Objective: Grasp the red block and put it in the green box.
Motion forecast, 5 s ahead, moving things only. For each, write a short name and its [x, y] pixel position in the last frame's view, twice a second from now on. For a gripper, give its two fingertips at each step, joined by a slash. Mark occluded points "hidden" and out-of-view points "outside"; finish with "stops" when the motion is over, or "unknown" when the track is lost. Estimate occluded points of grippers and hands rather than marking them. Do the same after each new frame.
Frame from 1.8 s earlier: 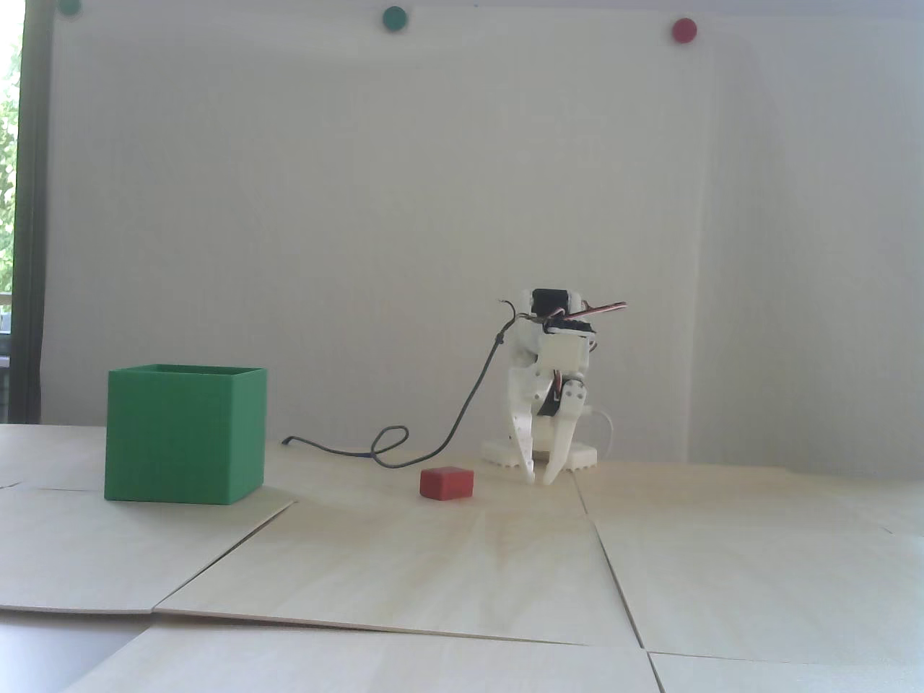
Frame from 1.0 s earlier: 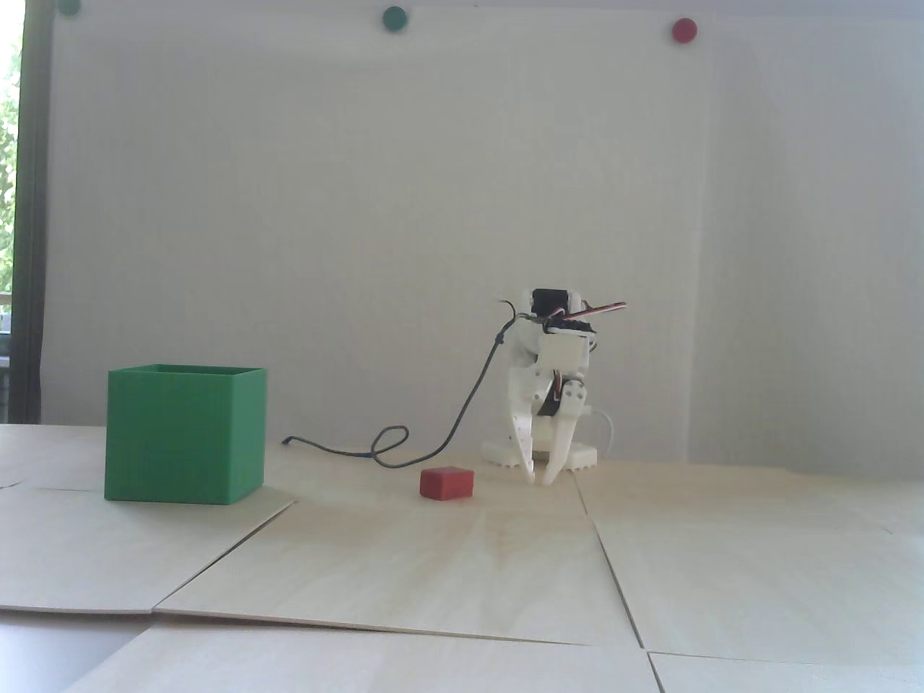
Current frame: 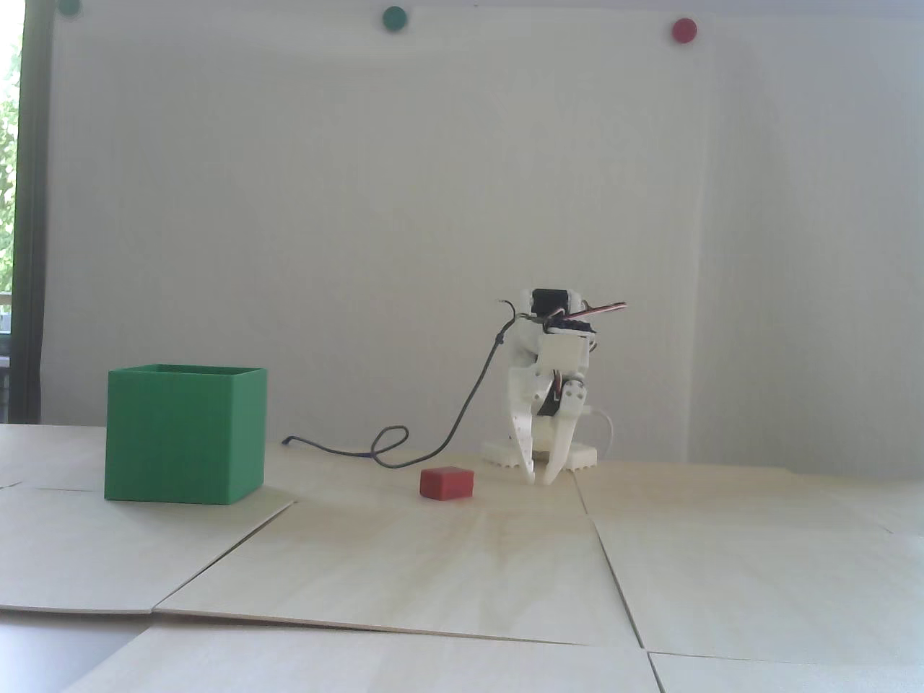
gripper: [538, 480]/[538, 480] [538, 480]/[538, 480] [540, 480]/[540, 480] [562, 402]/[562, 402] [517, 409]/[517, 409] [416, 486]/[416, 486] [422, 427]/[422, 427] [419, 434]/[419, 434] [417, 462]/[425, 467] [413, 454]/[415, 455] [395, 444]/[397, 445]

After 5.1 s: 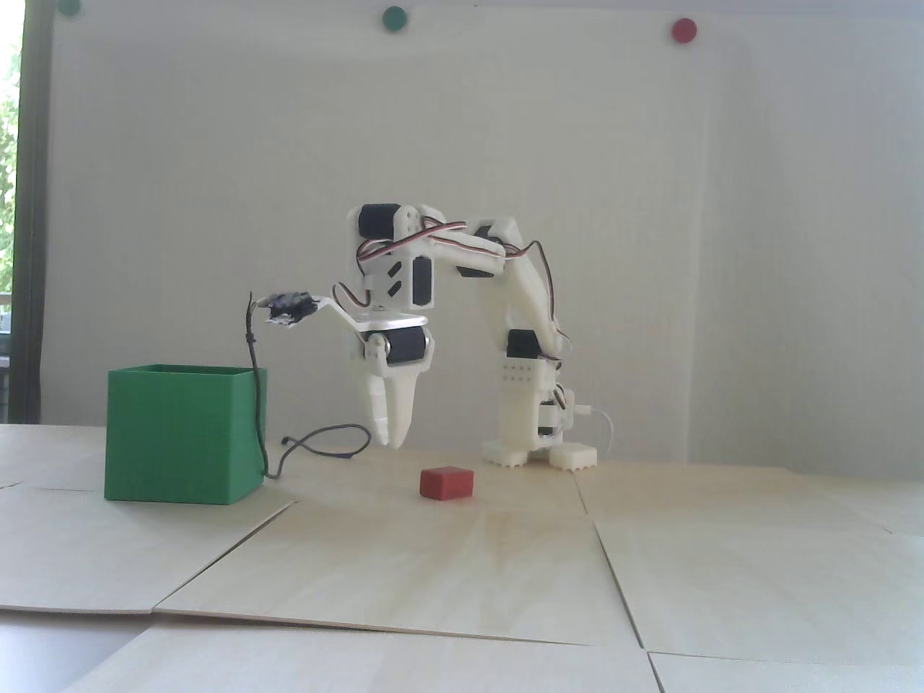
gripper: [391, 444]/[393, 444] [393, 451]/[395, 452] [407, 466]/[410, 466] [449, 450]/[453, 450] [450, 481]/[474, 489] [431, 491]/[447, 496] [451, 494]/[484, 502] [477, 498]/[517, 503] [454, 491]/[484, 500] [428, 455]/[448, 462] [414, 425]/[426, 431]

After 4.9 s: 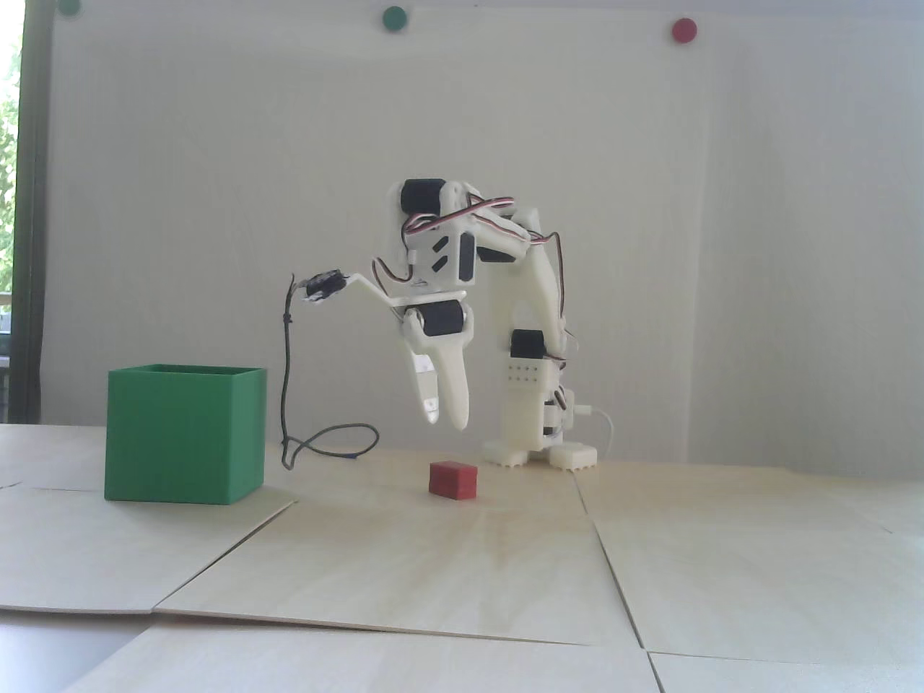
gripper: [424, 426]/[438, 433] [394, 450]/[402, 460] [412, 462]/[425, 473] [441, 467]/[466, 477] [442, 467]/[471, 476] [447, 462]/[477, 471] [445, 456]/[446, 456] [446, 459]/[472, 467] [448, 460]/[495, 467] [466, 470]/[515, 476] [465, 480]/[486, 482]

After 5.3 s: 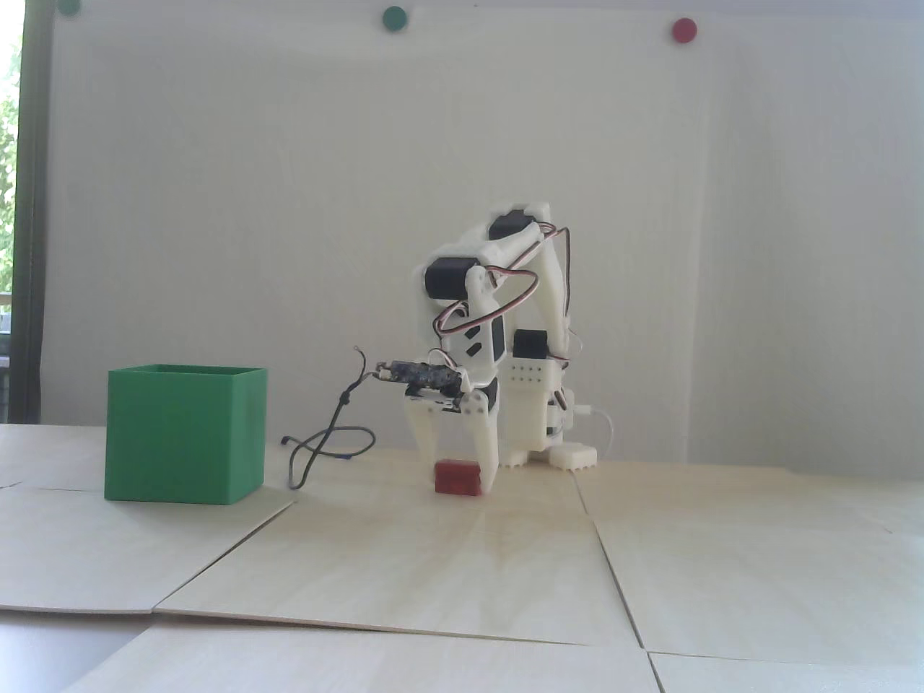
red block: [458, 478] [420, 401] [308, 325] [300, 305] [292, 284] [302, 289] [305, 298] [302, 295] [282, 226] [250, 233] [225, 315]
gripper: [465, 480]/[486, 482] [404, 404]/[416, 405] [297, 334]/[292, 328] [270, 364]/[263, 357] [281, 296]/[275, 285] [296, 289]/[290, 278] [298, 305]/[293, 293] [291, 304]/[285, 292] [282, 179]/[282, 157] [216, 233]/[215, 212] [218, 321]/[210, 304]

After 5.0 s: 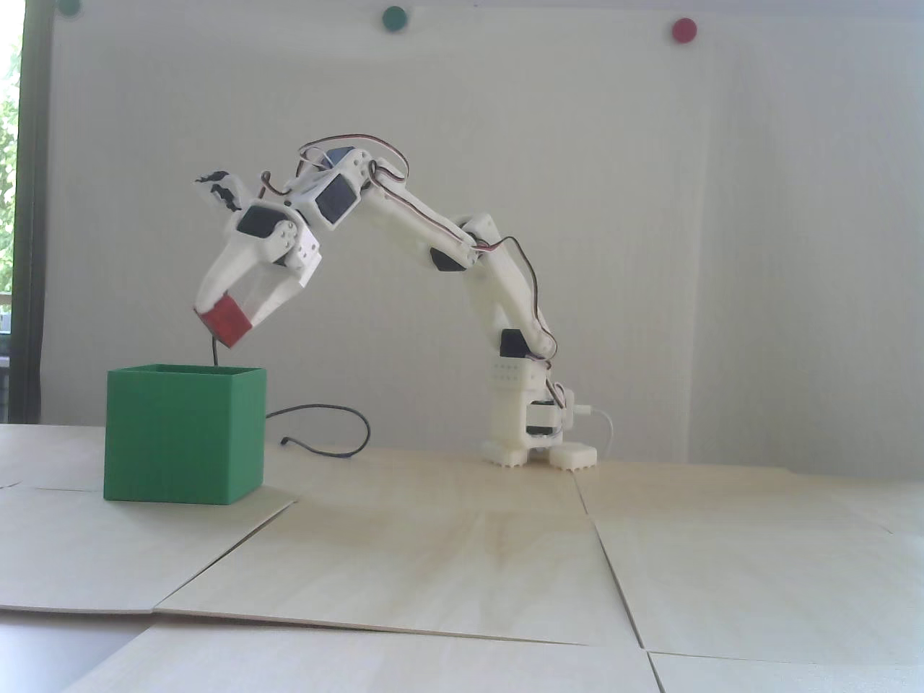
gripper: [227, 329]/[217, 314] [257, 358]/[245, 348] [216, 330]/[204, 315] [210, 326]/[198, 309] [204, 320]/[181, 285] [205, 319]/[197, 308] [310, 237]/[310, 237] [535, 254]/[535, 254] [549, 399]/[549, 399] [539, 464]/[539, 464] [539, 466]/[539, 466]

